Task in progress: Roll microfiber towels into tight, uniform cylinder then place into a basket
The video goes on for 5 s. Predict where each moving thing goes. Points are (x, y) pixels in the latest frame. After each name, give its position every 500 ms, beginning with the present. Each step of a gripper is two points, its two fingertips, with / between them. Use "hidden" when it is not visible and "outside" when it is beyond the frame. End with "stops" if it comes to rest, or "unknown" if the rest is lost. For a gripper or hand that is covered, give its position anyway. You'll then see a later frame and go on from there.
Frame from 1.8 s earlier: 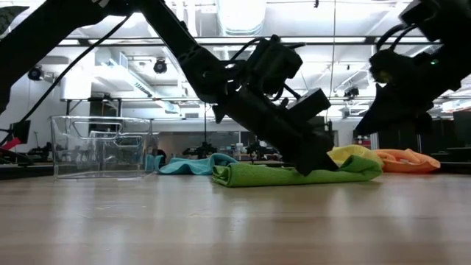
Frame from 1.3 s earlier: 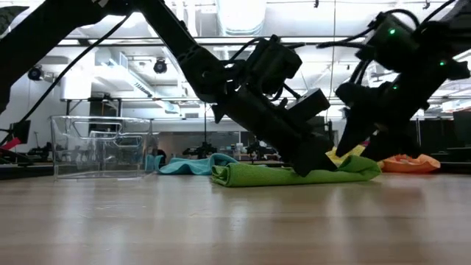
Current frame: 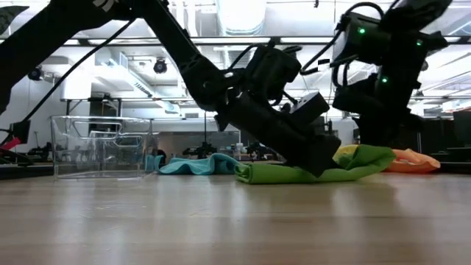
green microfiber towel: (318, 169) (329, 169) (332, 169) (329, 169) (327, 170) (324, 170) (321, 171) (321, 170) (309, 170) (305, 169) (298, 169)
robot's left gripper: (340, 175)/(340, 175) (359, 166)/(359, 166) (354, 152)/(354, 152) (322, 149)/(322, 149) (335, 144)/(335, 144) (331, 155)/(331, 155) (329, 170)/(329, 170) (332, 164)/(332, 164) (328, 163)/(328, 163) (302, 150)/(302, 150) (258, 167)/(258, 167)
robot's right gripper: (364, 163)/(364, 163) (371, 164)/(372, 164) (363, 158)/(364, 158) (359, 152)/(359, 152) (357, 154)/(357, 153) (352, 153)/(352, 153) (352, 154)/(352, 154) (353, 153)/(353, 153) (341, 162)/(341, 162) (337, 158)/(337, 157) (329, 156)/(329, 156)

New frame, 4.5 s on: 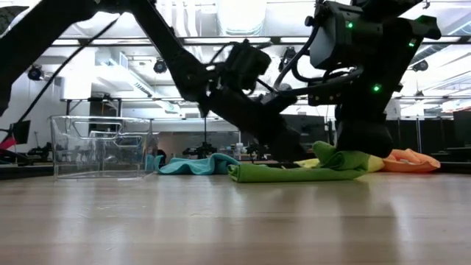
green microfiber towel: (305, 169) (298, 169) (291, 169) (282, 169) (273, 171) (263, 172) (252, 174) (250, 174) (245, 175) (246, 173) (247, 171)
robot's left gripper: (302, 150)/(302, 150) (258, 167)/(258, 167) (263, 164)/(263, 164) (263, 165)/(263, 165) (264, 165)/(264, 165) (263, 166)/(263, 166) (260, 142)/(260, 142) (274, 142)/(274, 142) (267, 163)/(267, 163) (260, 173)/(260, 173) (261, 173)/(261, 173)
robot's right gripper: (337, 158)/(337, 157) (329, 156)/(329, 156) (319, 156)/(319, 156) (306, 151)/(306, 151) (309, 155)/(309, 155) (292, 170)/(292, 170) (289, 174)/(288, 168) (285, 174)/(285, 165) (280, 174)/(280, 165) (282, 162)/(281, 154) (300, 130)/(303, 127)

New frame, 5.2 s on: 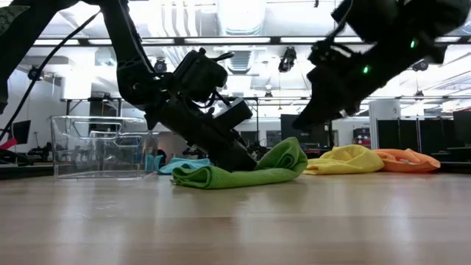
robot's left gripper: (261, 172)/(261, 172) (262, 170)/(262, 170) (262, 170)/(262, 170) (262, 169)/(262, 169) (262, 169)/(262, 169) (263, 167)/(263, 167) (263, 168)/(263, 168) (266, 160)/(266, 160) (257, 127)/(257, 127) (272, 172)/(272, 172) (282, 169)/(282, 169)
robot's right gripper: (294, 127)/(295, 128) (285, 156)/(285, 156) (272, 149)/(272, 149) (258, 135)/(258, 135) (267, 126)/(267, 126) (273, 148)/(273, 148) (270, 146)/(270, 146) (273, 149)/(273, 149) (276, 153)/(276, 153) stops

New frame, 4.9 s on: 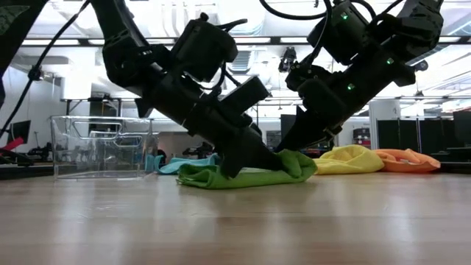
robot's left gripper: (282, 166)/(282, 166) (296, 177)/(296, 177) (286, 175)/(286, 175) (275, 133)/(275, 133) (279, 142)/(279, 142) (277, 164)/(277, 164) (272, 176)/(272, 176) stops
robot's right gripper: (277, 154)/(277, 154) (279, 156)/(279, 156) (283, 160)/(283, 160) (287, 165)/(287, 165) (284, 174)/(284, 174) (282, 173)/(282, 173) (278, 141)/(278, 141) (271, 151)/(271, 151) (273, 173)/(273, 173) (289, 151)/(289, 151) (293, 180)/(293, 180)

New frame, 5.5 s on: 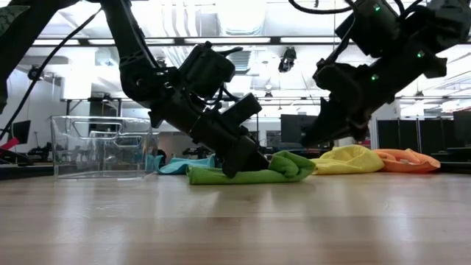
robot's left gripper: (272, 174)/(272, 174) (273, 174)/(273, 174) (273, 174)/(273, 174) (283, 143)/(283, 143) (289, 170)/(289, 170) (285, 183)/(285, 183) (288, 178)/(288, 178) (286, 167)/(286, 167) (281, 165)/(281, 165) (272, 165)/(272, 165) (266, 163)/(266, 163)
robot's right gripper: (304, 147)/(304, 147) (295, 168)/(307, 178) (290, 164)/(299, 174) (302, 176)/(302, 176) (305, 177)/(305, 177) (301, 154)/(301, 154) (285, 150)/(285, 150) (278, 147)/(278, 147) (280, 151)/(280, 151) (281, 152)/(281, 152) (284, 155)/(284, 155)

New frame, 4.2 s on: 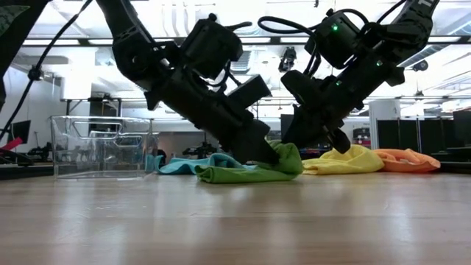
robot's left gripper: (278, 160)/(278, 160) (270, 166)/(270, 166) (261, 160)/(261, 160) (265, 166)/(265, 166) (279, 178)/(279, 178) (277, 177)/(277, 177) (271, 167)/(271, 167) (255, 170)/(255, 170) (269, 145)/(269, 145) (270, 163)/(270, 163) (257, 160)/(257, 160)
robot's right gripper: (281, 151)/(281, 151) (281, 152)/(282, 152) (284, 154)/(284, 154) (284, 155)/(284, 155) (279, 149)/(279, 149) (279, 148)/(279, 148) (279, 148)/(279, 148) (279, 149)/(279, 149) (283, 152)/(283, 152) (275, 143)/(275, 143) (268, 148)/(268, 148)

